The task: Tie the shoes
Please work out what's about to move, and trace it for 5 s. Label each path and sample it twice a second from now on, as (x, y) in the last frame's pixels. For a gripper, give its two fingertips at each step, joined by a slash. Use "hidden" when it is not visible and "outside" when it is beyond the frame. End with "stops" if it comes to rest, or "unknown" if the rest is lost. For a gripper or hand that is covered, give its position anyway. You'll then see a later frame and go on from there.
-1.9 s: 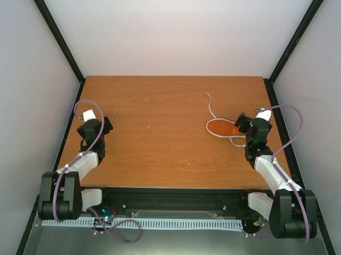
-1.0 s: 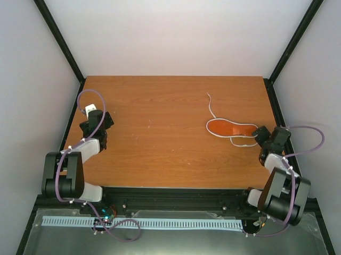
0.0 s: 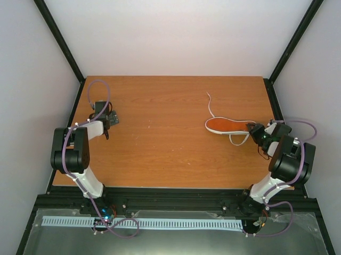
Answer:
black sneaker with orange sole: (230, 126) (218, 124) (197, 124) (205, 101) (191, 109) (192, 127) (185, 137) (183, 140) stops
white shoelace: (224, 125) (218, 125) (208, 127) (209, 113) (197, 115) (192, 127) (186, 134) (185, 136) stops
robot's left gripper: (94, 122)/(111, 117) (94, 122)/(112, 116) (93, 122)/(111, 116) (93, 122)/(111, 116) (93, 122)/(111, 116) (91, 123)/(109, 116) (89, 120)/(106, 111) (153, 133)/(166, 131) (169, 140)/(180, 138) (174, 139)/(181, 137) (175, 139)/(181, 137)
robot's right gripper: (247, 126)/(250, 130) (237, 113)/(241, 115) (208, 114)/(211, 112) (209, 97)/(213, 96) (187, 105)/(191, 102) (181, 128)/(190, 119) (188, 127)/(205, 118) (200, 132)/(214, 136) (192, 143)/(203, 145) (186, 145)/(197, 143) (180, 148)/(186, 145)

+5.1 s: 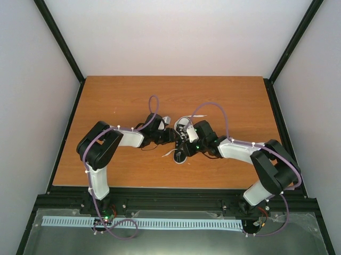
black sneaker with orange sole: (182, 140) (182, 140) (182, 143) (177, 156) (175, 161) stops
white shoelace: (182, 135) (183, 135) (185, 136) (186, 145) (187, 151) (189, 151) (190, 151) (190, 151) (189, 150) (187, 147) (188, 147)
robot's left gripper: (175, 139)/(180, 137) (176, 139)/(179, 138) (175, 140)/(176, 140) (169, 157)/(170, 156) (158, 153)/(174, 152) (145, 123)/(162, 122) (139, 131)/(156, 132) (138, 129)/(155, 129) (138, 128)/(155, 129) (155, 131)/(169, 135) (173, 137)/(184, 144)
robot's right gripper: (178, 149)/(183, 146) (184, 146)/(184, 146) (206, 129)/(206, 129) (220, 133)/(220, 133) (219, 143)/(235, 151) (212, 127)/(230, 133) (190, 126)/(206, 128) (181, 126)/(193, 128) (181, 126)/(181, 126) (177, 112)/(177, 112) (184, 112)/(184, 112)

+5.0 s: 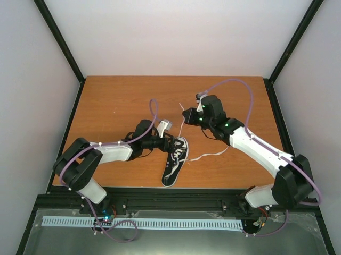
white shoelace: (188, 147) (190, 146) (191, 148) (191, 152) (191, 152) (189, 152) (189, 144) (187, 139) (186, 139) (187, 140) (189, 151)
robot's left gripper: (173, 137)/(183, 143) (180, 141)/(184, 144) (182, 142)/(182, 142) (180, 143)/(180, 143) (179, 143)/(179, 143) (180, 143)/(180, 143) (181, 146)/(181, 146) (184, 146)/(185, 146) (186, 146)/(186, 147) (180, 146)/(185, 149) (161, 120)/(176, 127)
robot's right gripper: (183, 113)/(183, 113) (189, 111)/(189, 111) (194, 116)/(194, 116) (204, 133)/(220, 138) (214, 150)/(228, 156) (217, 150)/(225, 152) (214, 129)/(214, 129) (204, 114)/(204, 114) (200, 112)/(200, 112) (201, 112)/(201, 112) (211, 142)/(224, 147)

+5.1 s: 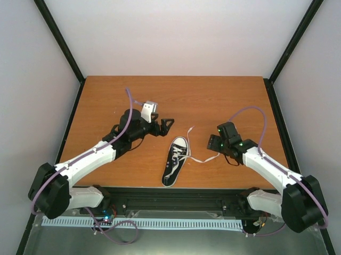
white shoelace: (190, 153) (190, 153) (190, 153) (191, 152) (190, 149) (190, 148) (190, 150) (189, 154) (189, 153) (188, 149) (186, 142)
robot's left gripper: (158, 115)/(173, 120) (140, 116)/(158, 117) (140, 122)/(158, 122) (167, 128)/(181, 134) (185, 135)/(192, 140) (189, 137)/(192, 139) (188, 138)/(188, 138) (184, 144)/(184, 144) (183, 148)/(184, 149) (186, 149)/(186, 150) (186, 150)/(188, 152)
robot's right gripper: (210, 141)/(225, 146) (187, 127)/(199, 128) (186, 130)/(190, 130) (192, 113)/(192, 113) (193, 110)/(194, 110) (194, 108)/(194, 108) (195, 114)/(209, 117) (210, 150)/(224, 153) (214, 152)/(215, 153) (210, 133)/(210, 133) (199, 117)/(199, 117)

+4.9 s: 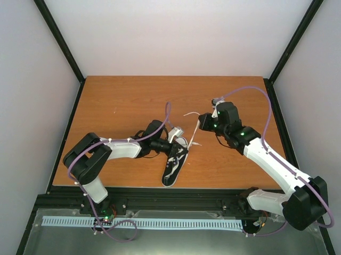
white shoelace: (186, 142) (185, 141) (182, 139) (179, 151) (177, 154) (177, 155) (176, 155) (176, 156) (177, 156) stops
robot's left gripper: (186, 151)/(188, 152) (186, 147)/(188, 149) (186, 150)/(186, 150) (184, 151)/(184, 151) (183, 153)/(183, 153) (183, 155)/(183, 155) (183, 153)/(183, 153) (183, 152)/(183, 152) (183, 151)/(183, 151) (182, 149)/(182, 149) (179, 148)/(182, 148)
robot's right gripper: (200, 117)/(200, 117) (198, 117)/(198, 117) (191, 113)/(191, 113) (177, 121)/(191, 122) (179, 136)/(187, 131) (174, 148)/(178, 141) (170, 156)/(174, 150) (170, 159)/(173, 154) (171, 160)/(173, 156) (173, 158)/(174, 157) (175, 157)/(175, 157)

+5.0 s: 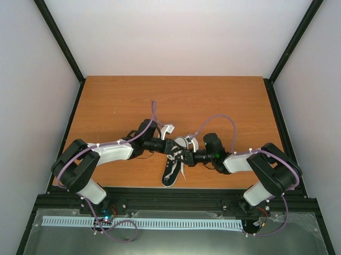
robot's left gripper: (179, 147)/(181, 148) (164, 141)/(171, 145) (173, 154)/(176, 157) (174, 156)/(177, 159) (176, 156)/(178, 159) (175, 157)/(177, 159) (175, 157)/(176, 159) (176, 159)/(176, 159) (176, 152)/(176, 152) (181, 142)/(181, 142) (188, 136)/(188, 136)
robot's right gripper: (175, 157)/(175, 157) (176, 158)/(176, 158) (175, 157)/(176, 157) (176, 156)/(176, 156) (177, 156)/(177, 156) (177, 156)/(177, 156) (177, 156)/(177, 156) (177, 157)/(177, 157) (180, 158)/(184, 157) (185, 162)/(185, 161) (186, 161)/(186, 161)

